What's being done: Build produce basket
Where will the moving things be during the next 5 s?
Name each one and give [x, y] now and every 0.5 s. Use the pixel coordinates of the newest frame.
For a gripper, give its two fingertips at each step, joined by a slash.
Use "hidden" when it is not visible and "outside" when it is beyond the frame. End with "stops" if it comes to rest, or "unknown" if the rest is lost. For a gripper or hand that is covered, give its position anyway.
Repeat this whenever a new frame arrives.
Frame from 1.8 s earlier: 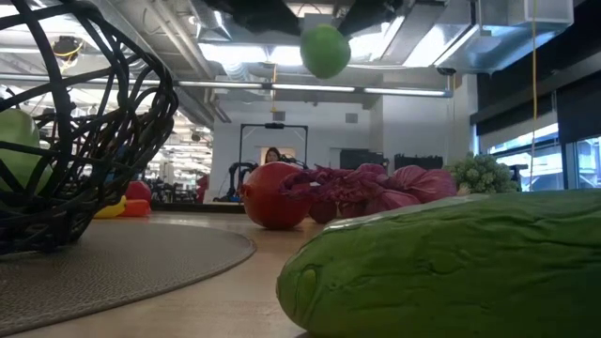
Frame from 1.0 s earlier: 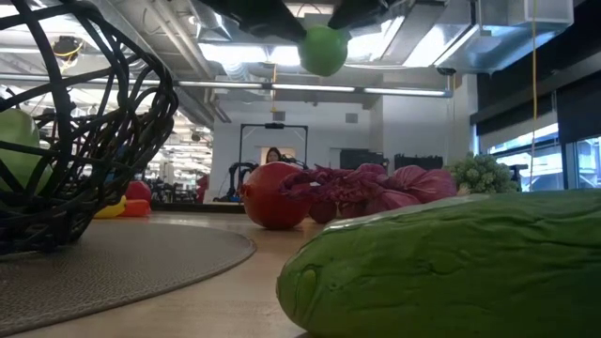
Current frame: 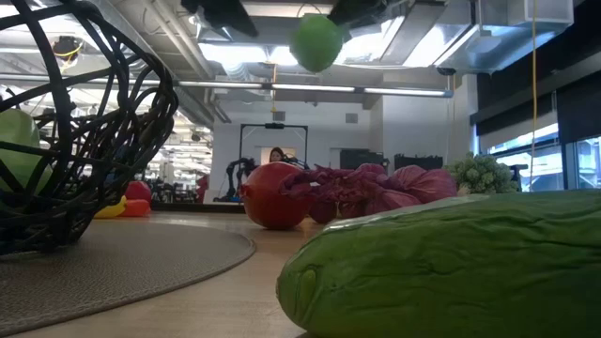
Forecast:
green pear: [316, 42] [277, 17] [222, 4] [159, 12] [100, 57] [50, 95] [41, 115] [45, 126] [49, 141] [38, 156] [29, 163]
robot's left gripper: [259, 36]/[249, 22] [232, 6]/outside [178, 13]/outside [154, 19]/[132, 7] [152, 19]/[127, 6] [152, 19]/[127, 7] [148, 15]/outside [103, 11]/outside [104, 10]/outside [103, 11]/outside [107, 18]/outside
robot's right gripper: [326, 23]/[326, 23] outside outside outside [132, 28]/[132, 28] [85, 60]/[85, 60] [90, 76]/[90, 76] [94, 80]/[94, 80] [99, 86]/[98, 88] [94, 79]/[94, 83] [145, 14]/[147, 18]

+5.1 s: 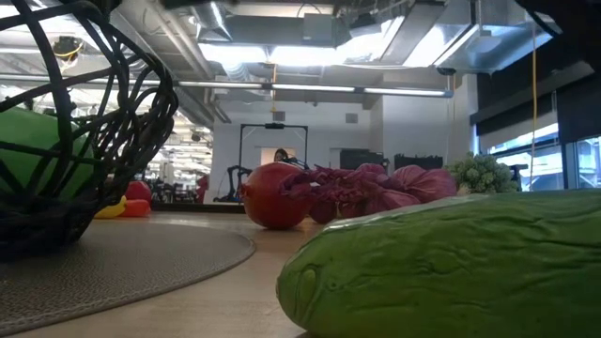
robot's left gripper: [114, 26]/outside [129, 45]/[115, 19] [121, 87]/[131, 75] [125, 119]/[152, 117] [131, 149]/[157, 149] [134, 162]/[163, 162] [130, 174]/[159, 176] [132, 174]/[161, 176] [127, 174]/[156, 176] [133, 175]/[159, 177] [136, 180]/[162, 182]
robot's right gripper: [169, 2]/[172, 6] outside [309, 8]/[307, 14] [334, 22]/[331, 28] [340, 34]/[338, 39] [337, 37]/[335, 42] [337, 37]/[335, 42] [335, 37]/[333, 41] stops

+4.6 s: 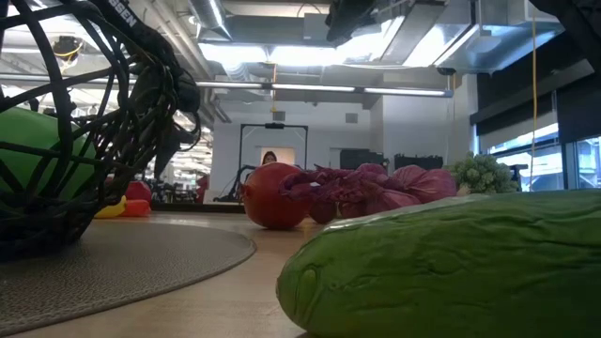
green pear: [27, 164] [30, 164] [32, 164] [35, 164] [35, 164] [35, 164] [35, 164] [35, 164] [35, 164] [37, 165] [42, 166]
robot's left gripper: [135, 175]/[161, 177] [136, 180]/[162, 181] [143, 182]/[171, 177] [134, 178]/[161, 178] [128, 168]/[155, 172] [125, 175]/[155, 179] [122, 175]/[155, 178] [112, 164]/[142, 169] [125, 183]/[153, 189] [120, 182]/[150, 188] [120, 182]/[149, 188]

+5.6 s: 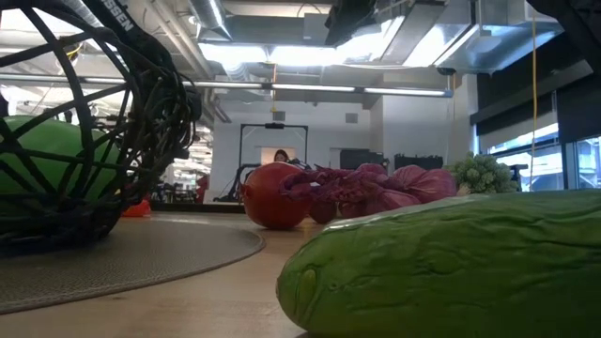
green pear: [50, 167] [53, 167] [60, 168] [63, 168] [64, 168] stops
black wire basket: [68, 130] [70, 130] [75, 130] [77, 131] stops
robot's left gripper: [121, 186]/[153, 191] [121, 187]/[152, 191] [127, 193]/[158, 195] [129, 193]/[157, 195] [131, 193]/[156, 195] [132, 185]/[157, 187] [134, 182]/[159, 183] [134, 182]/[159, 183] [134, 182]/[159, 183] [134, 183]/[159, 183] [126, 183]/[166, 182]
robot's right gripper: [330, 41]/[328, 45] [330, 41]/[328, 45] [331, 41]/[328, 44] [330, 41]/[327, 44] [330, 40]/[327, 44] [323, 50]/[321, 52] [310, 87]/[309, 88] stops

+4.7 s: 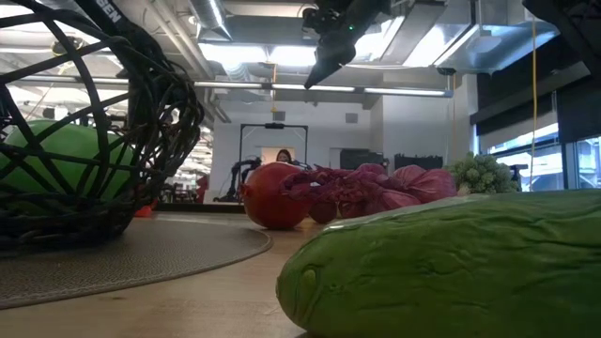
green pear: [64, 168] [72, 168] [77, 169] stops
red apple: [141, 195] hidden hidden hidden hidden hidden hidden hidden hidden hidden [170, 165]
robot's left gripper: [133, 183]/[162, 183] [125, 185]/[167, 184] [118, 189]/[161, 190] [121, 194]/[163, 194] [122, 194]/[163, 194] [129, 194]/[159, 193] [128, 194]/[156, 193] [127, 194]/[155, 194] [127, 194]/[154, 194] [137, 192]/[164, 193] [169, 165]/[192, 167]

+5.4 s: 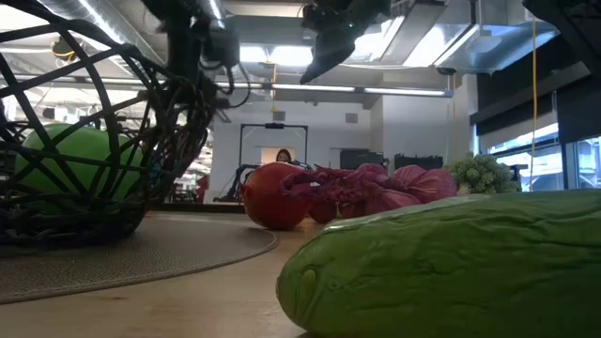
red apple: [182, 137] [179, 100] [141, 54] [83, 89] [26, 123] [2, 144] [1, 156] [0, 166] stops
robot's left gripper: [178, 141]/[198, 144] [180, 97]/[193, 98] [140, 57]/[144, 45] [69, 52]/[48, 25] [20, 113]/outside [10, 156]/outside [29, 161]/outside [50, 161]/[16, 154] [47, 161]/[12, 154] [47, 161]/[11, 154] [23, 161]/outside
robot's right gripper: [301, 81]/[301, 82] [313, 59]/[310, 62] [311, 13]/[309, 17] outside outside outside outside outside stops

